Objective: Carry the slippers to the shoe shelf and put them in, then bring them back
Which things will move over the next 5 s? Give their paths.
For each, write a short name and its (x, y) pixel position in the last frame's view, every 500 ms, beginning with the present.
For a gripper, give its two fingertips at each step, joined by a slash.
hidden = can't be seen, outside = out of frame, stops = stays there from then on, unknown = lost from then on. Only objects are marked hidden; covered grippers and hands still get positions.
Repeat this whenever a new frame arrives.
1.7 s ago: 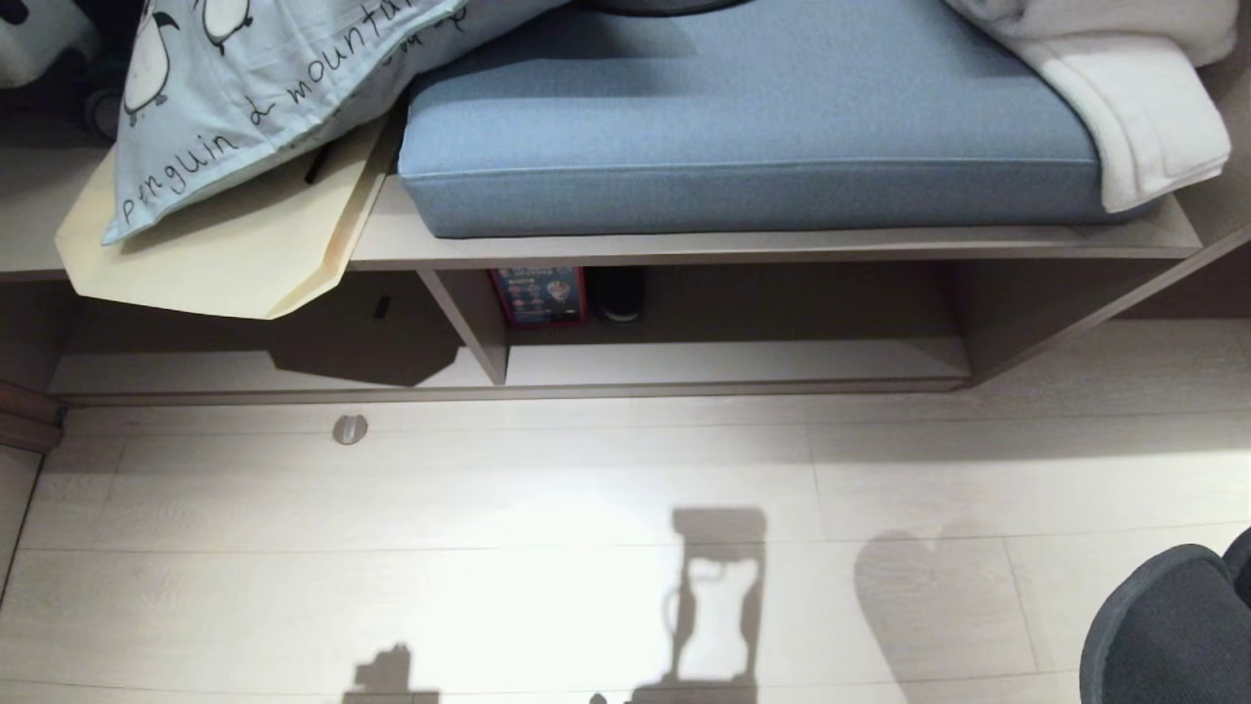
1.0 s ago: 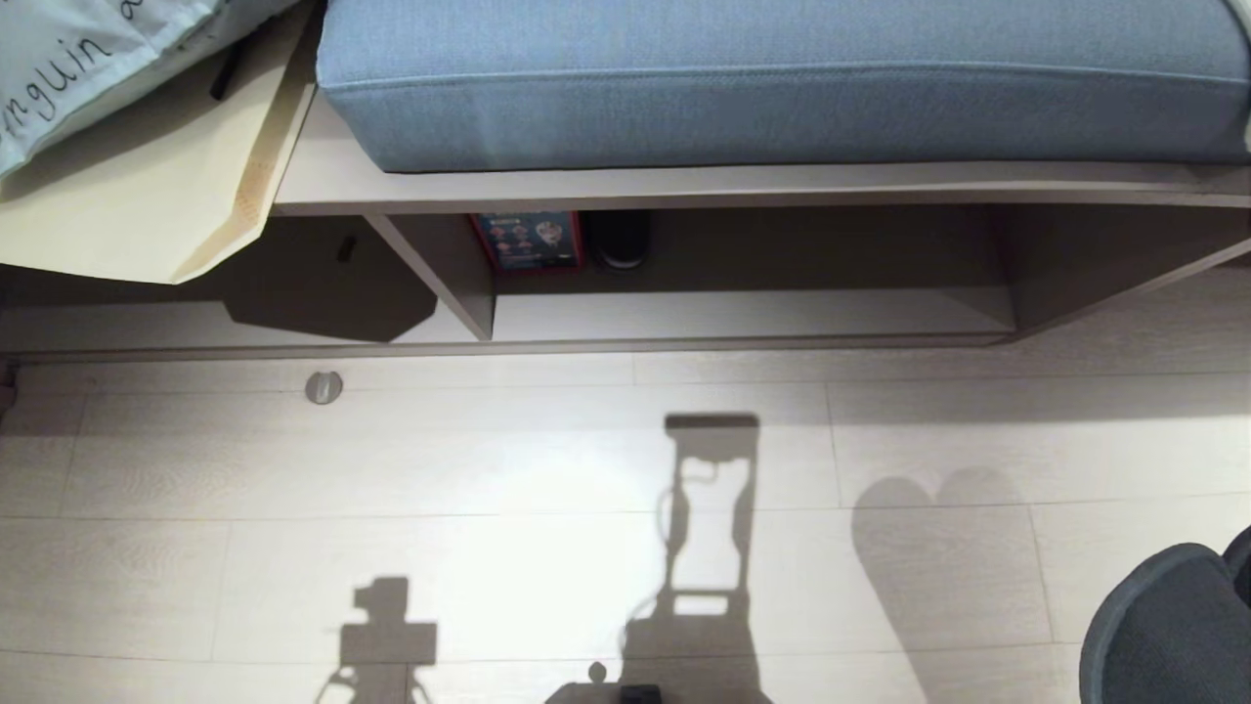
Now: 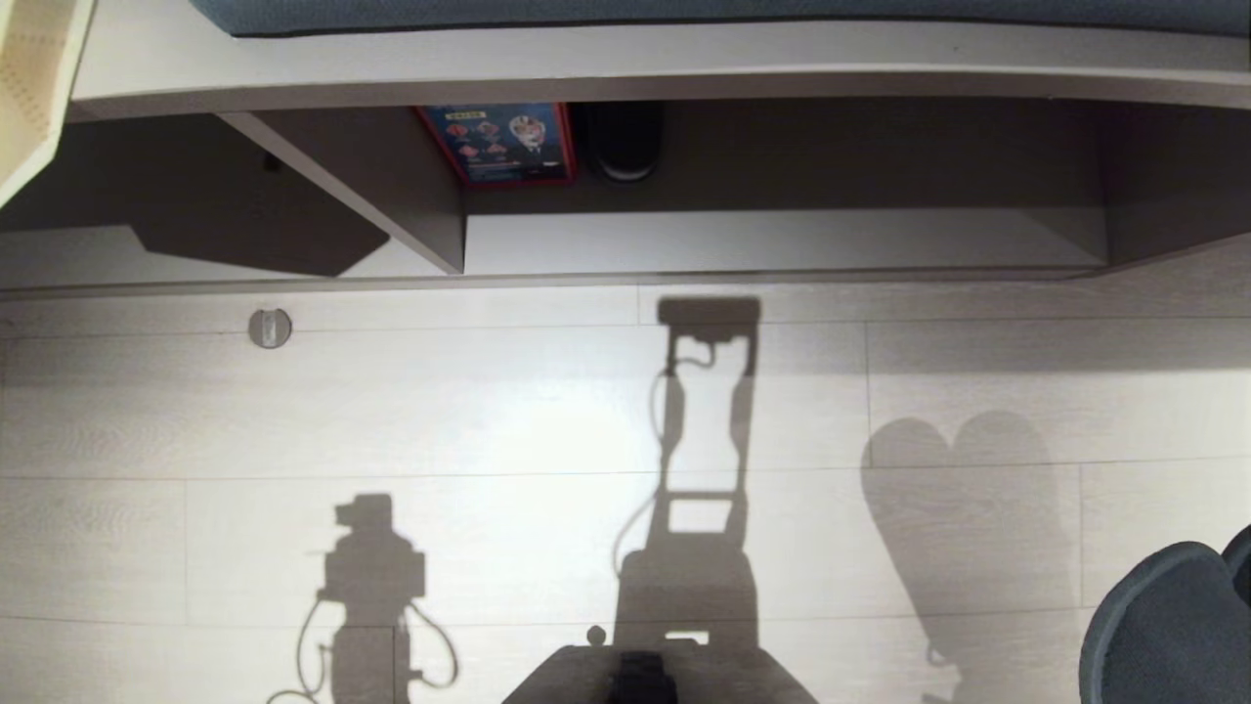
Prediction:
dark blue slipper: (1175, 645) (1173, 645) (1173, 645) (1173, 645) (1173, 645) (1173, 645) (1174, 644) (1195, 611) (1227, 557) (1167, 509) (1108, 433)
dark blue slipper: (1243, 563) (1243, 562) (1243, 561) (1243, 561) (1243, 561) (1243, 561) (1243, 560) hidden hidden (1244, 420) (1224, 420)
robot's right gripper: outside outside outside outside outside outside outside outside outside (1239, 526)/(1243, 525) (1152, 440)/(1155, 440)

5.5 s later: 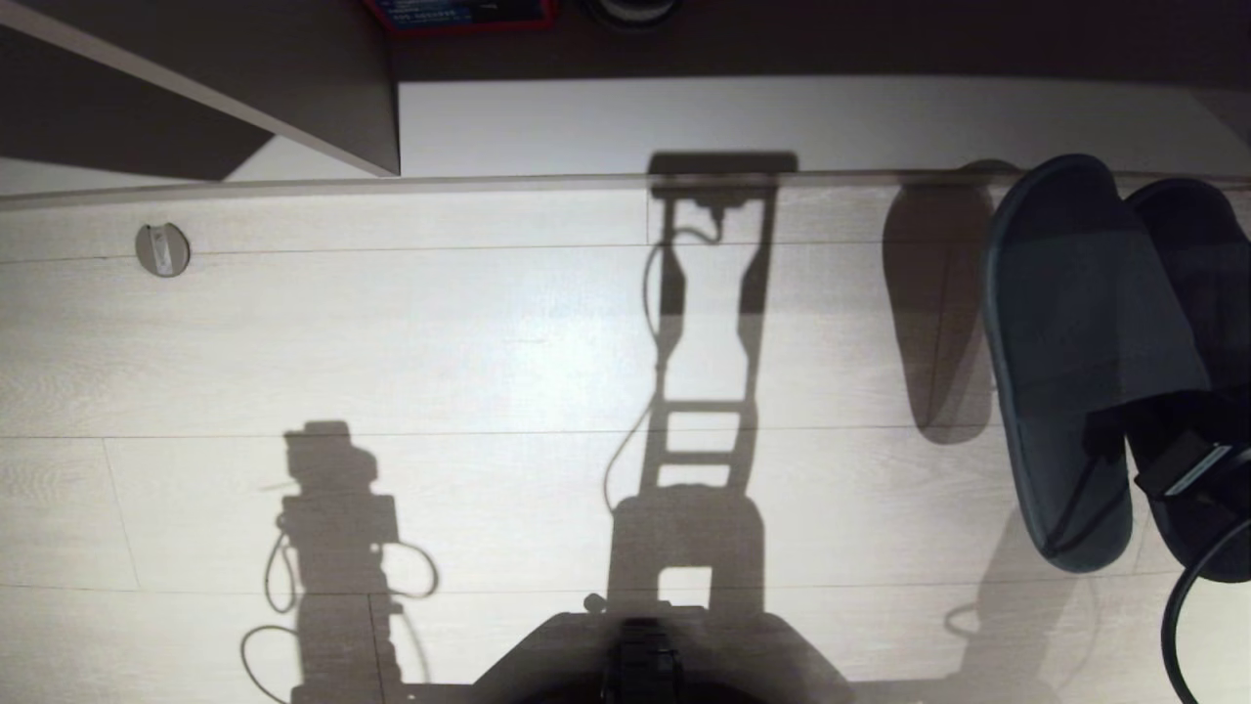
dark blue slipper: (1085, 354) (1081, 284) (1076, 215) (1068, 169) (1060, 141) (1062, 102) (1046, 82) (1046, 76) (1040, 77) (1034, 80) (1028, 82)
dark blue slipper: (1202, 372) (1200, 304) (1192, 238) (1181, 191) (1176, 160) (1175, 120) (1157, 96) (1152, 89) (1148, 90) stops
robot's right gripper: (1127, 371)/(1130, 371) (1120, 308)/(1123, 308) (1118, 237)/(1121, 237) (1117, 194)/(1120, 194) (1112, 159)/(1116, 159) (1121, 99)/(1124, 100) (1114, 61)/(1117, 62) (1101, 55)/(1105, 55) (1097, 58)/(1100, 59) (1083, 52)/(1119, 59) (1056, 52)/(1144, 68)

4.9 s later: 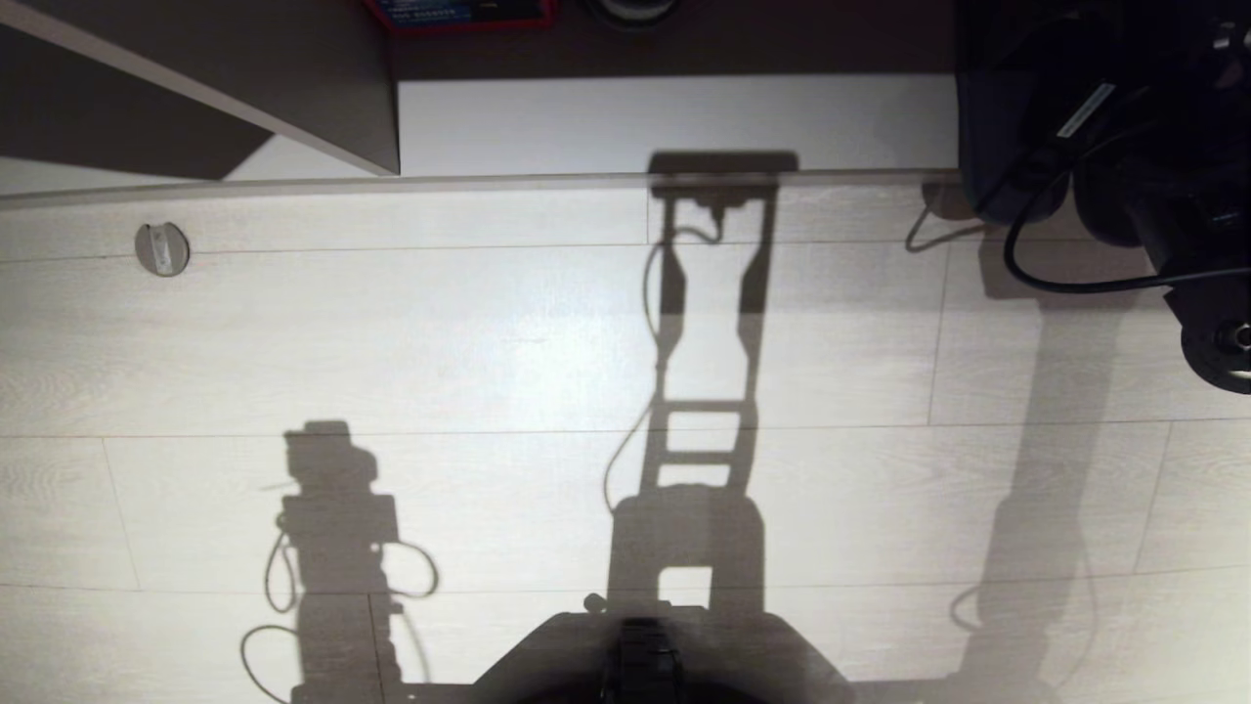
robot's right gripper: (1057, 52)/(1141, 67) (1064, 50)/(1175, 69) (1059, 71)/(1182, 89) (1094, 84)/(1230, 102) (1166, 106)/outside outside outside outside outside outside outside

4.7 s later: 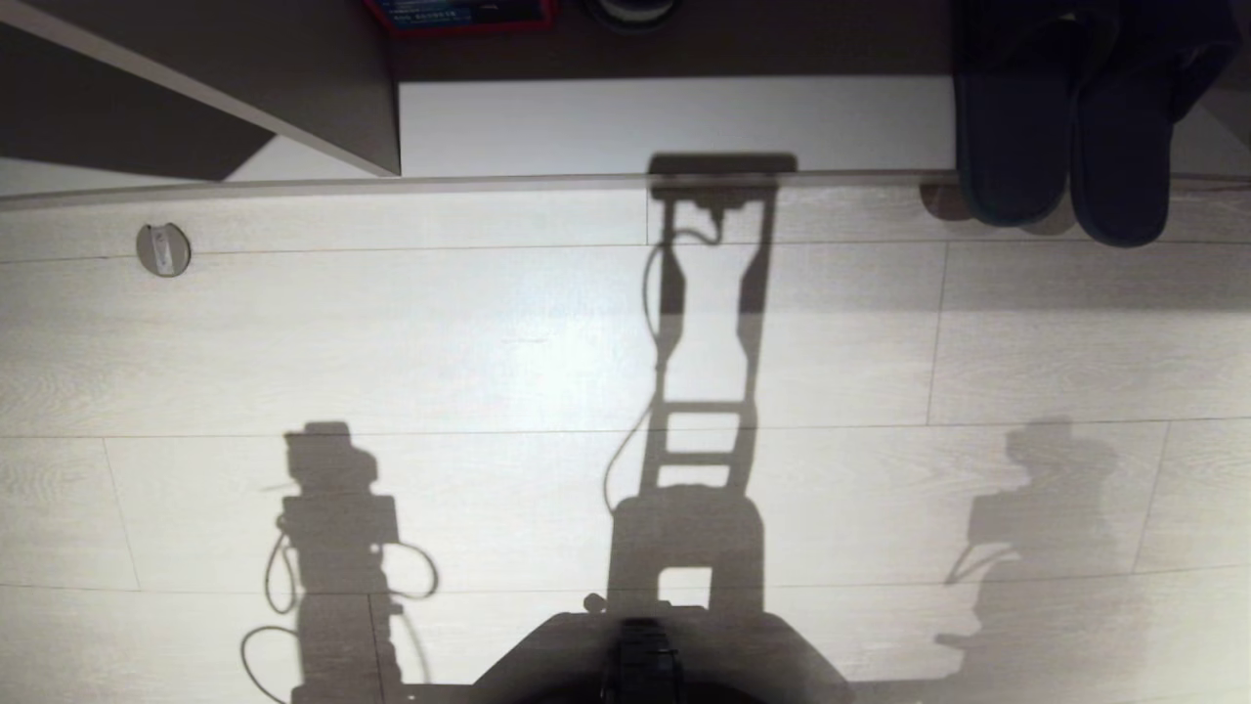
robot's right gripper: outside outside outside outside outside (1226, 354)/(1230, 354) (1210, 271)/(1214, 271) (1194, 207)/(1198, 207) (1165, 189)/(1200, 192) (1115, 175)/(1213, 184) (1107, 153)/(1228, 164)

